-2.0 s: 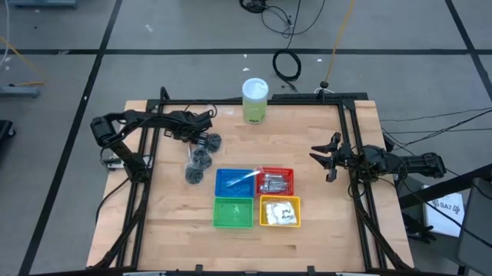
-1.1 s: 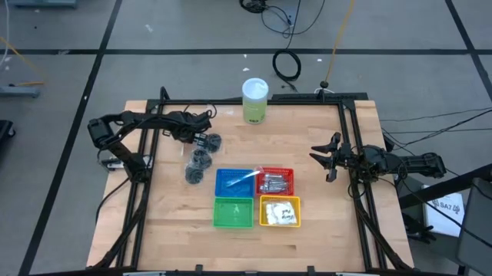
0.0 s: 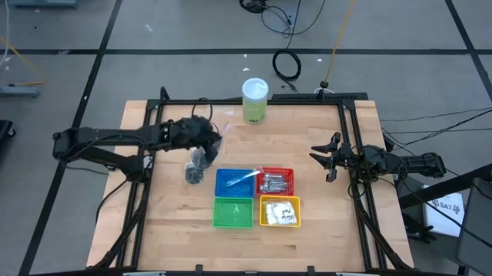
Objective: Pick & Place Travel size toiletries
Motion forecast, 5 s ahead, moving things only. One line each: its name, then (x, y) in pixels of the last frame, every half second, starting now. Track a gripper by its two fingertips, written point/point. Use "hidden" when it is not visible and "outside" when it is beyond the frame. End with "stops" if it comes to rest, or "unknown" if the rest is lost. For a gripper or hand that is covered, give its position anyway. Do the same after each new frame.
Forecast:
red wrapped toothbrush: (218, 139) (231, 165) (242, 184) stops
blue wrapped toothbrush: hidden (198, 135) (198, 135) (198, 135) hidden (198, 135) (198, 135) (195, 138) (191, 140) stops
robot's left gripper: (221, 135)/(222, 137) (236, 162)/(236, 163) (242, 176)/(242, 178) (242, 174)/(242, 177) (217, 130)/(219, 133) (195, 123)/(199, 124) (186, 124)/(198, 126) (189, 131)/(200, 133) (181, 131)/(192, 133) (174, 133)/(185, 134) (175, 141)/(186, 141)

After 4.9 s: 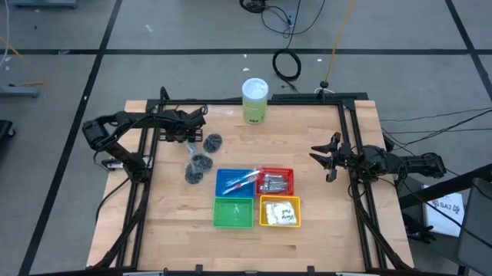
blue wrapped toothbrush: (189, 140) (189, 140) (189, 139) (190, 138) (191, 138) (193, 137) (206, 143) (230, 160) (239, 173) (242, 177) (242, 177)
robot's left gripper: (175, 139)/(187, 140) (176, 143)/(186, 143) (185, 140)/(186, 140) (186, 137)/(187, 137) (187, 136)/(188, 136) (192, 131)/(192, 131) (215, 131)/(216, 131) (233, 159)/(233, 160) (242, 173)/(242, 173) stops

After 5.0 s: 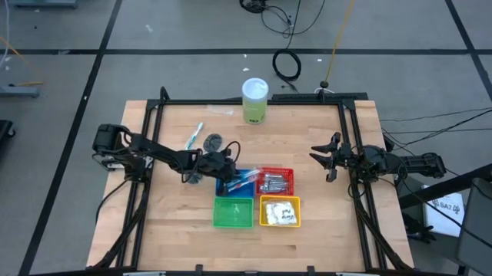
robot's left gripper: (242, 174)/(242, 177) (242, 173)/(242, 176) (243, 169)/(243, 178) (245, 161)/(245, 171) (217, 127)/(222, 134) (196, 114)/(203, 118) (190, 128)/(196, 130) (190, 134)/(196, 136) (190, 136)/(197, 139) (194, 139)/(195, 139) (197, 135)/(197, 135)

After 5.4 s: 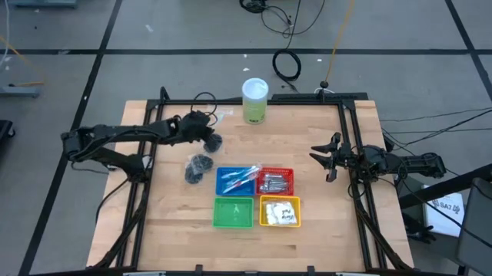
green wrapped toothbrush: (209, 128) (232, 149) (240, 168) (242, 178) (246, 180) stops
robot's left gripper: (213, 129)/(214, 130) (235, 146)/(235, 147) (242, 168)/(242, 169) (242, 180)/(242, 181) (244, 178)/(244, 181) (248, 176)/(248, 181) (249, 168)/(248, 180) (240, 140)/(245, 150) (205, 132)/(214, 135) (209, 138)/(217, 142) (209, 140)/(217, 143)

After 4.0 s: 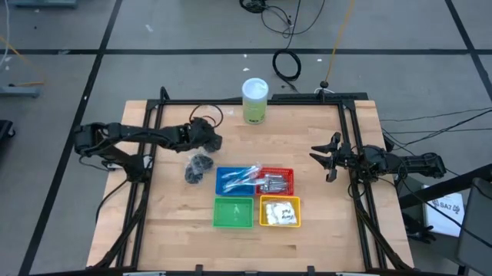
steel wool scrubber: (212, 143) (214, 143) (215, 143) (217, 143) (223, 133) (238, 159) (234, 199) (235, 205) (236, 212) stops
robot's left gripper: (205, 132)/(214, 135) (209, 138)/(217, 142) (209, 140)/(217, 143) (215, 140)/(215, 140) (221, 132)/(221, 132) (237, 156)/(237, 156) (234, 194)/(234, 194) (234, 207)/(234, 208) (235, 204)/(234, 209) (214, 161)/(216, 164) (193, 157)/(202, 161)

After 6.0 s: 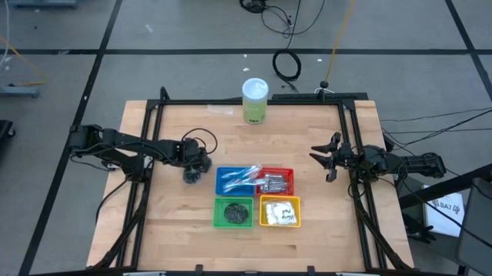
steel wool scrubber: (201, 163) (203, 162) (209, 155) (220, 155) (234, 167) (239, 193) (237, 209) stops
robot's left gripper: (191, 160)/(197, 162) (196, 158)/(196, 158) (204, 150)/(205, 150) (214, 143)/(214, 143) (230, 153)/(230, 153) (236, 194)/(236, 194) (235, 203)/(235, 203) (236, 205)/(236, 207) (232, 190)/(233, 196) (236, 213)/(237, 218) (238, 209)/(238, 214)

